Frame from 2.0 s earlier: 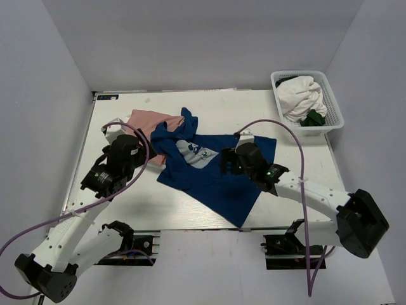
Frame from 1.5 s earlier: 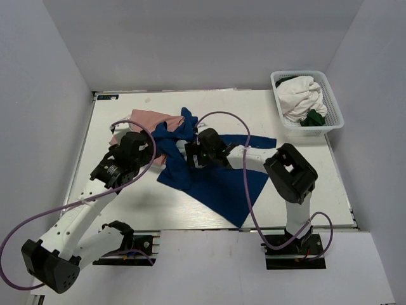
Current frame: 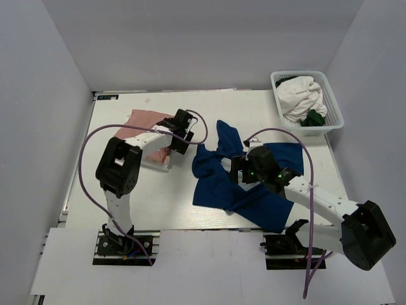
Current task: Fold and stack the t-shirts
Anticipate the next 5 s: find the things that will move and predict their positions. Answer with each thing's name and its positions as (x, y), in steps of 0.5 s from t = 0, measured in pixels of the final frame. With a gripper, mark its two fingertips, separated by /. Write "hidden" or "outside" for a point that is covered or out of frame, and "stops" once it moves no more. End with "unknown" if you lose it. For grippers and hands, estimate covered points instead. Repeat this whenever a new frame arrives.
pink-topped stack of folded t-shirts: (147, 138) (138, 129) (129, 119) (120, 109) (121, 108) (121, 108) (121, 108) (119, 104) (116, 100) stops
robot's left gripper: (160, 141)/(177, 150) (150, 134)/(167, 139) (140, 121)/(154, 126) (136, 103)/(150, 109) (132, 93)/(151, 95) (122, 149)/(140, 140) (119, 144)/(135, 137) (108, 131)/(125, 124) (102, 129)/(120, 124) (92, 122)/(110, 115) (131, 137)/(148, 129)
robot's right gripper: (229, 175)/(247, 172) (229, 176)/(247, 173) (231, 168)/(250, 168) (229, 160)/(247, 161) (228, 158)/(246, 159) (226, 163)/(243, 162) (223, 163)/(240, 162) (221, 155)/(239, 156) (222, 158)/(240, 158) (227, 158)/(245, 158) (245, 164)/(264, 168)

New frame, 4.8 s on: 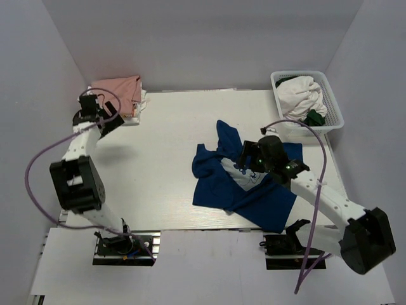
blue t-shirt with cartoon print: (248, 177) (248, 177) (248, 177) (248, 177) (242, 171) (228, 149) (219, 146) (214, 159) (209, 161) stops
robot's left gripper: (105, 134)/(122, 123) (175, 142)/(193, 139) (196, 147)/(211, 148) (202, 147)/(202, 147) (184, 147)/(184, 147) (172, 117)/(172, 117) (96, 99)/(96, 99) (133, 106)/(133, 106) (141, 132)/(159, 124) (138, 187)/(155, 175) (144, 207)/(157, 195)
robot's right gripper: (237, 160)/(256, 163) (260, 162)/(279, 168) (272, 154)/(292, 163) (282, 150)/(300, 160) (284, 154)/(298, 161) (285, 130)/(285, 130) (325, 94)/(325, 94) (299, 95)/(299, 95) (264, 124)/(282, 128) (262, 145)/(279, 152) (264, 155)/(280, 163)

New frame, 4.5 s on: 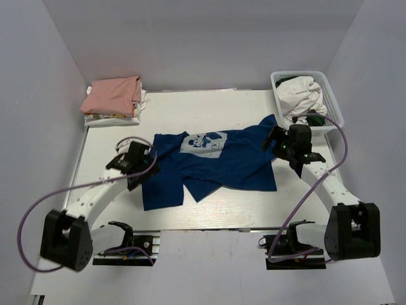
blue t-shirt with cartoon print: (209, 161) (210, 160) (211, 160) (211, 159) (211, 159) (204, 146) (195, 139) (183, 153) (209, 177) (211, 180) (211, 180)
robot's left gripper: (138, 183)/(156, 171) (144, 207)/(157, 195) (153, 197)/(153, 197) (154, 189)/(154, 189) (154, 179)/(154, 179) (141, 114)/(141, 114) (77, 77)/(77, 77) (54, 38)/(54, 38) (151, 105)/(169, 100) (154, 120)/(173, 115) (158, 149)/(175, 143)
robot's right gripper: (262, 143)/(279, 151) (264, 153)/(280, 162) (266, 166)/(283, 175) (263, 178)/(278, 185) (262, 178)/(262, 178) (278, 114)/(278, 114) (321, 93)/(321, 93) (327, 100)/(327, 100) (262, 127)/(276, 131) (253, 127)/(271, 132) (248, 143)/(265, 147)

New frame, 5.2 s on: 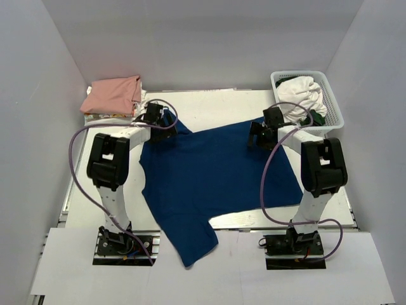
blue t-shirt with cartoon print: (211, 180) (206, 148) (206, 147) (206, 147) (206, 147) (206, 147) (206, 147) (206, 145) (207, 143) (206, 140) (206, 133)
robot's left gripper: (158, 141)/(174, 135) (158, 108)/(174, 103) (151, 123)/(169, 117) (159, 195)/(173, 185) (161, 220)/(175, 210) (166, 213)/(167, 212) (164, 207)/(164, 207) (168, 198)/(168, 198) (171, 185)/(171, 185) (171, 159)/(171, 159) (166, 124)/(166, 124)
robot's right gripper: (249, 146)/(266, 150) (245, 130)/(262, 133) (245, 121)/(264, 123) (253, 142)/(272, 148) (254, 143)/(273, 149) (257, 160)/(276, 166) (267, 178)/(286, 185) (268, 182)/(284, 189) (275, 181)/(276, 182) (270, 167)/(270, 167) (267, 144)/(267, 144)

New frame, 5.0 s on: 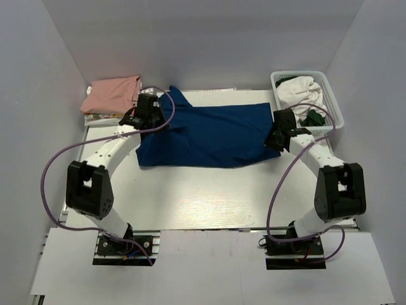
blue t-shirt with cartoon print: (206, 133) (206, 131) (206, 130) (203, 153) (200, 171) (200, 173) stops
robot's left gripper: (167, 126)/(167, 126) (153, 110)/(171, 104) (153, 138)/(169, 132) (151, 160)/(168, 151) (145, 189)/(160, 176) (142, 132)/(159, 123) (147, 126)/(159, 121) (157, 121)/(157, 121) (154, 124)/(154, 124) (154, 120)/(154, 120) (151, 132)/(151, 132)
robot's right gripper: (267, 146)/(267, 146) (257, 125)/(273, 132) (245, 137)/(262, 142) (244, 149)/(260, 154) (243, 176)/(261, 180) (234, 135)/(251, 140) (242, 139)/(260, 145) (248, 142)/(266, 147) (249, 127)/(266, 133) (255, 132)/(262, 134) (260, 137)/(260, 137)

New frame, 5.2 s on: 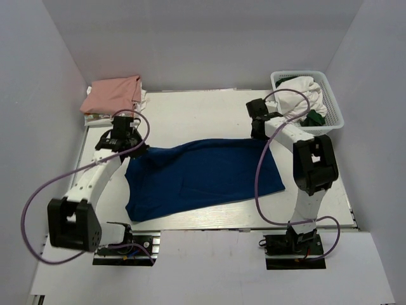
blue t-shirt with cartoon print: (202, 177) (204, 184) (204, 184) (204, 184) (204, 184) (211, 169) (216, 154) (213, 157) stops
robot's left gripper: (147, 150)/(147, 150) (143, 184)/(143, 184) (140, 207)/(156, 194) (147, 188)/(162, 176) (160, 191)/(173, 181) (170, 165)/(183, 153) (198, 103)/(207, 96) (204, 99)/(213, 92) (200, 70)/(213, 67) (179, 182)/(194, 178) (182, 211)/(196, 208)
robot's right gripper: (262, 138)/(262, 138) (266, 147)/(266, 147) (262, 157)/(276, 161) (265, 151)/(284, 158) (241, 155)/(258, 160) (242, 166)/(260, 171) (214, 210)/(229, 201) (210, 218)/(221, 204) (219, 201)/(236, 193) (227, 215)/(245, 209) (224, 217)/(241, 212)

